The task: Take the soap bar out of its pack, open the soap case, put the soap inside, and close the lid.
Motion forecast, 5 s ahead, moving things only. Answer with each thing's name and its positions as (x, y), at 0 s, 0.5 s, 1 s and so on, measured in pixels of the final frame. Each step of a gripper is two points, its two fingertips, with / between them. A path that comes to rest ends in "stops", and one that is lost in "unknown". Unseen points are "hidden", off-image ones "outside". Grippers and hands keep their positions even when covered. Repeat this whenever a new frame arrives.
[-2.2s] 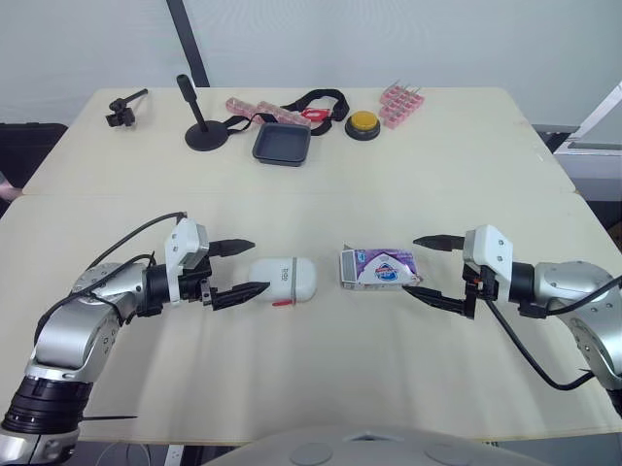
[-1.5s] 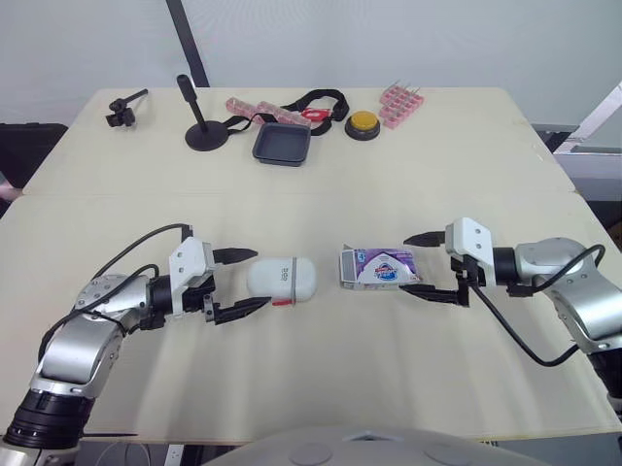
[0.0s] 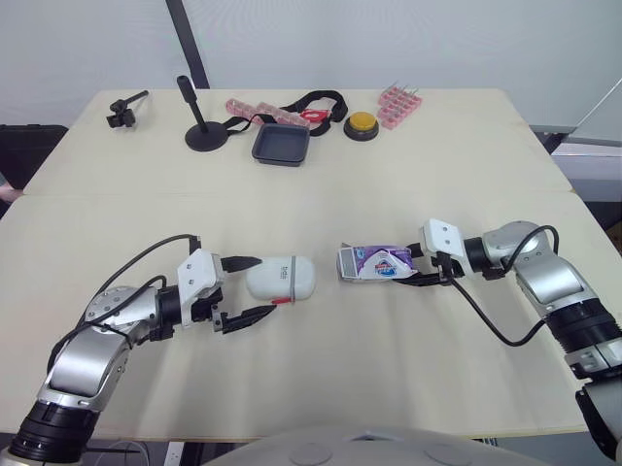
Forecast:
purple and white soap pack: (377, 263) (385, 269) (415, 268) (428, 272) (430, 278) (441, 280) (458, 279) (483, 256) (515, 203) (514, 205) (508, 216)
left gripper: (262, 261)/(277, 306) (261, 260)/(276, 306) (263, 260)/(277, 305) (267, 256)/(281, 301) (267, 256)/(282, 301) (267, 256)/(283, 300) (267, 255)/(282, 299) (267, 255)/(282, 300) (287, 250)/(297, 299) (297, 247)/(306, 298) (298, 246)/(306, 298)
right gripper: (399, 250)/(392, 280) (409, 253)/(403, 285) (442, 252)/(439, 284) (456, 255)/(453, 288) (458, 261)/(456, 295) (470, 265)/(467, 299) (487, 264)/(484, 298) (514, 249)/(508, 279) (542, 207)/(523, 230) (538, 209)/(515, 232) (561, 197)/(531, 217)

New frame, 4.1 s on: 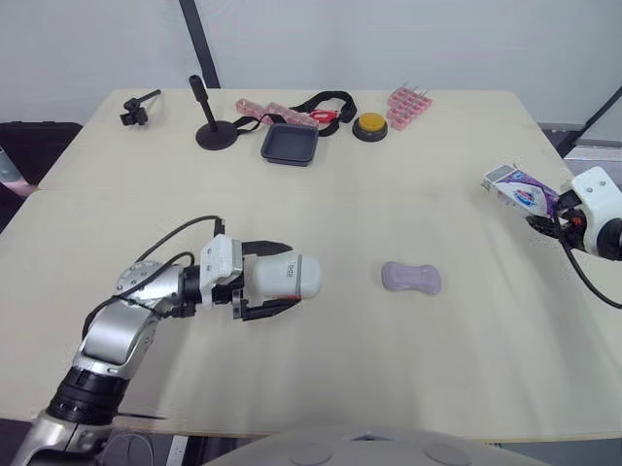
purple and white soap pack: (522, 191) (512, 209) (507, 216) (505, 215) (504, 215) (503, 215) (503, 215) (503, 215) (504, 213) (507, 213) (509, 214)
left gripper: (293, 249)/(301, 299) (298, 246)/(307, 298) (297, 247)/(305, 298) (268, 228)/(281, 273) (269, 245)/(275, 291) (270, 256)/(271, 303) (275, 257)/(274, 305) (280, 259)/(279, 304) (274, 257)/(274, 303) (274, 256)/(275, 303) (284, 256)/(287, 305)
right gripper: (547, 197)/(526, 218) (536, 212)/(513, 236) (575, 186)/(542, 204) (402, 221)/(399, 276) (390, 238)/(389, 292) (381, 253)/(382, 306) (382, 256)/(382, 309) (382, 257)/(381, 309) (376, 243)/(367, 281) (342, 251)/(335, 263) (323, 266)/(320, 264)

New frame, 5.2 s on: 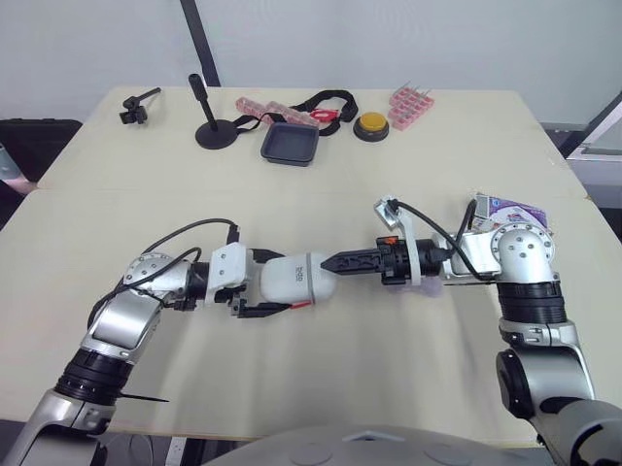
white soap case body: (287, 280) (295, 277) (294, 277) (294, 277) (296, 282) (288, 282) (288, 284) (292, 288) stops
white soap case lid: (325, 276) (332, 274) (331, 274) (330, 274) (335, 280) (349, 268) (394, 226) (471, 248) (500, 278) stops
left gripper: (289, 257)/(292, 306) (298, 254)/(302, 303) (297, 254)/(300, 303) (296, 253)/(299, 303) (299, 257)/(301, 308) (289, 259)/(292, 308) (288, 262)/(292, 310) (292, 265)/(296, 313) stops
right gripper: (324, 268)/(320, 265) (318, 277)/(310, 275) (321, 273)/(315, 270) (324, 273)/(319, 269) (328, 279)/(325, 276) (343, 267)/(339, 261) (388, 229)/(384, 223) (457, 249)/(454, 245) (485, 275)/(482, 271) (486, 264)/(482, 270) (492, 234)/(483, 267)

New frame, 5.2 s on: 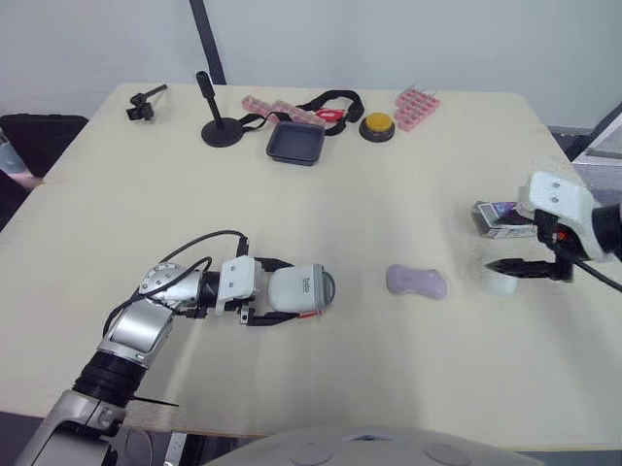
white soap case body: (296, 289) (289, 280) (284, 273) (287, 267) (298, 267) (302, 272) (296, 270) (299, 267) (274, 269) (241, 272) (241, 274)
grey ribbed soap tray: (306, 289) (298, 280) (294, 274) (296, 268) (307, 268) (312, 274) (312, 273) (324, 273) stops
left gripper: (295, 266)/(300, 315) (288, 258)/(293, 304) (284, 250)/(288, 297) (285, 246)/(289, 291) (296, 246)/(298, 290) (301, 250)/(300, 294) (295, 247)/(292, 290) (299, 244)/(297, 288) (273, 246)/(272, 291) (239, 249)/(240, 295) (238, 250)/(238, 297)
right gripper: (494, 222)/(484, 265) (421, 223)/(414, 272) (395, 239)/(390, 291) (396, 255)/(398, 310) (395, 255)/(396, 310) (392, 256)/(393, 311) (389, 255)/(390, 310) (388, 250)/(387, 305) stops

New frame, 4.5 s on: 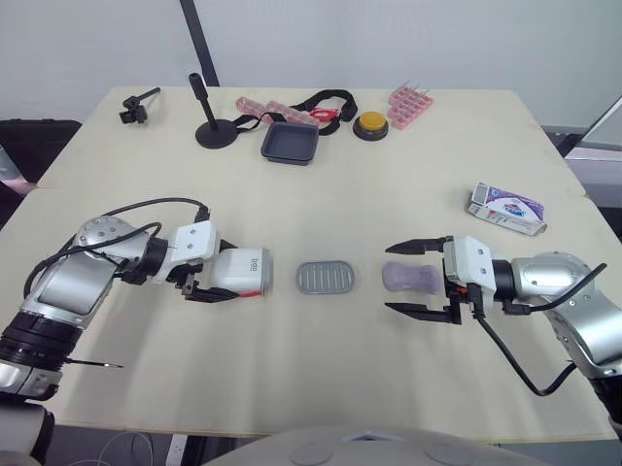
purple soap bar: (411, 277) (411, 277) (411, 277) (411, 277) (411, 277) (411, 277) (410, 277) (408, 277) (403, 278) (379, 270) (356, 263)
left gripper: (239, 249)/(240, 295) (238, 250)/(238, 297) (238, 252)/(237, 299) (246, 252)/(245, 300) (289, 248)/(294, 298) (291, 251)/(295, 303) (297, 256)/(302, 311) (286, 259)/(292, 311) (283, 256)/(289, 306) (279, 254)/(285, 303) (276, 252)/(282, 301)
right gripper: (385, 250)/(384, 303) (384, 250)/(383, 303) (383, 249)/(383, 302) (384, 248)/(385, 301) (396, 246)/(398, 297) (403, 257)/(408, 307) (407, 255)/(411, 295) (405, 264)/(408, 290) (399, 265)/(402, 289) (375, 257)/(379, 282) (352, 250)/(355, 275)

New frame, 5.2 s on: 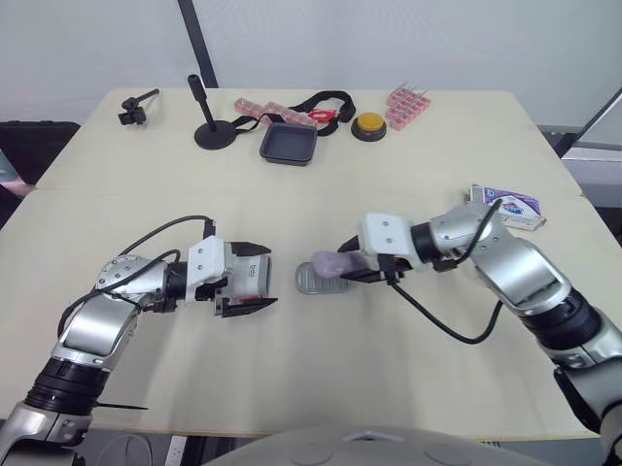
purple soap bar: (341, 264) (328, 266) (318, 270) (316, 272) (314, 273) (312, 275) (316, 275) (323, 274) stops
right gripper: (337, 250)/(340, 276) (323, 253)/(325, 279) (311, 259)/(315, 283) (310, 258)/(312, 285) (309, 258)/(309, 287) (307, 261)/(305, 289) (312, 260)/(313, 288) (325, 256)/(328, 284) (324, 249)/(328, 287) (339, 235)/(344, 284) (361, 234)/(359, 288)

